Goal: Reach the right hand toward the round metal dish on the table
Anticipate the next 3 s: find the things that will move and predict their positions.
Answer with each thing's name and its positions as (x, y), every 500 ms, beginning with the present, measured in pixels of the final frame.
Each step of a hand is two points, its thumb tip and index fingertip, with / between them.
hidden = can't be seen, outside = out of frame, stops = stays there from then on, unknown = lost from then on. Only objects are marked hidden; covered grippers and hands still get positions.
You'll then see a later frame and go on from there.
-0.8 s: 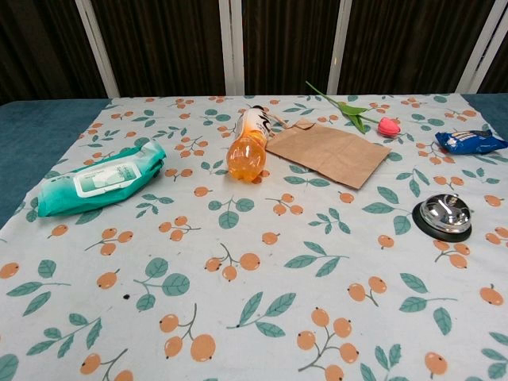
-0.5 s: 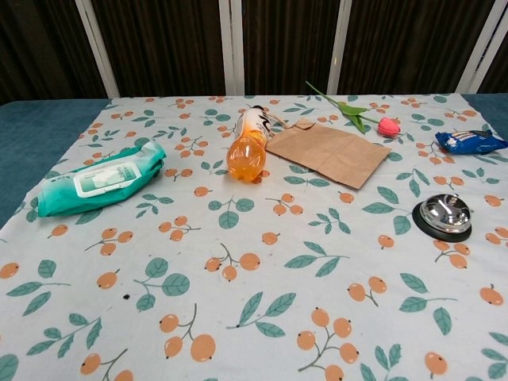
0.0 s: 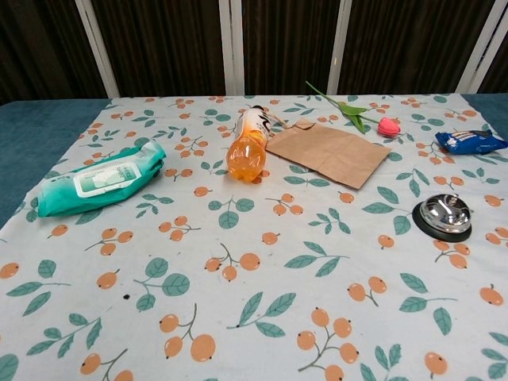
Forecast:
right five-fingered robot hand: outside outside (501, 157)/(458, 115) (455, 177)/(418, 138) (414, 196)/(382, 161) (403, 200)/(372, 167) (465, 124)/(435, 80)

